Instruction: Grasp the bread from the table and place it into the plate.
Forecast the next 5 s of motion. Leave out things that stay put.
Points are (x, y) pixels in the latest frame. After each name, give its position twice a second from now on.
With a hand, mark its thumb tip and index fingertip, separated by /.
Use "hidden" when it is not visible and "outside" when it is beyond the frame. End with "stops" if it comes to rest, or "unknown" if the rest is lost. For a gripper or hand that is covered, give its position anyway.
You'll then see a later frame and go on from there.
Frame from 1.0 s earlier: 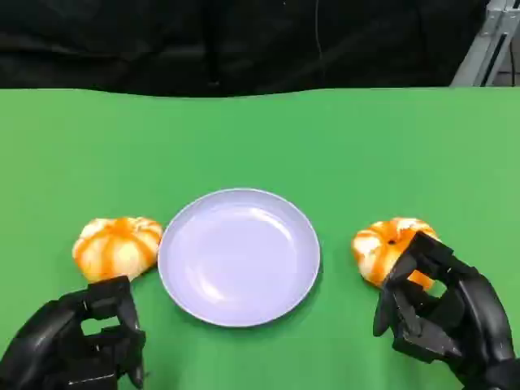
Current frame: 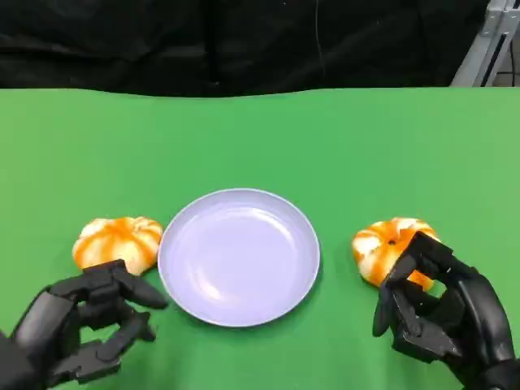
orange striped bread roll: (118, 249) (118, 249) (118, 249) (118, 249) (118, 249) (118, 249) (115, 249) (102, 239) (160, 231) (218, 223) (235, 236)
left robot hand: (147, 317)/(166, 305) (138, 307)/(153, 270) (129, 297)/(141, 236) (126, 290)/(137, 223) (126, 285)/(139, 224) (126, 280)/(141, 225) (122, 274)/(136, 230) (110, 264)/(116, 221) (163, 261)/(173, 215) (216, 259)/(230, 209) (227, 268)/(247, 208)

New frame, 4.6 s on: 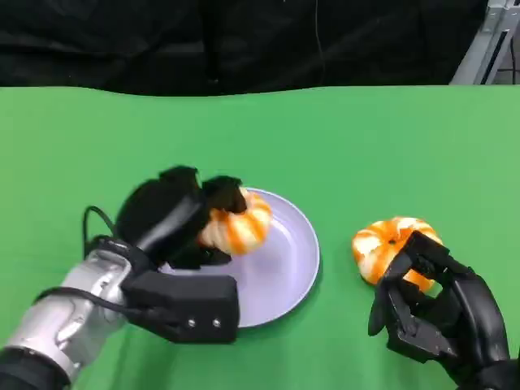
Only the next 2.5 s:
orange striped bread roll: (229, 221) (237, 240) (245, 259) stops
left robot hand: (227, 258)/(241, 208) (227, 270)/(249, 208) (227, 281)/(256, 209) (243, 259)/(247, 206) (174, 318)/(165, 273) (120, 374)/(99, 319)

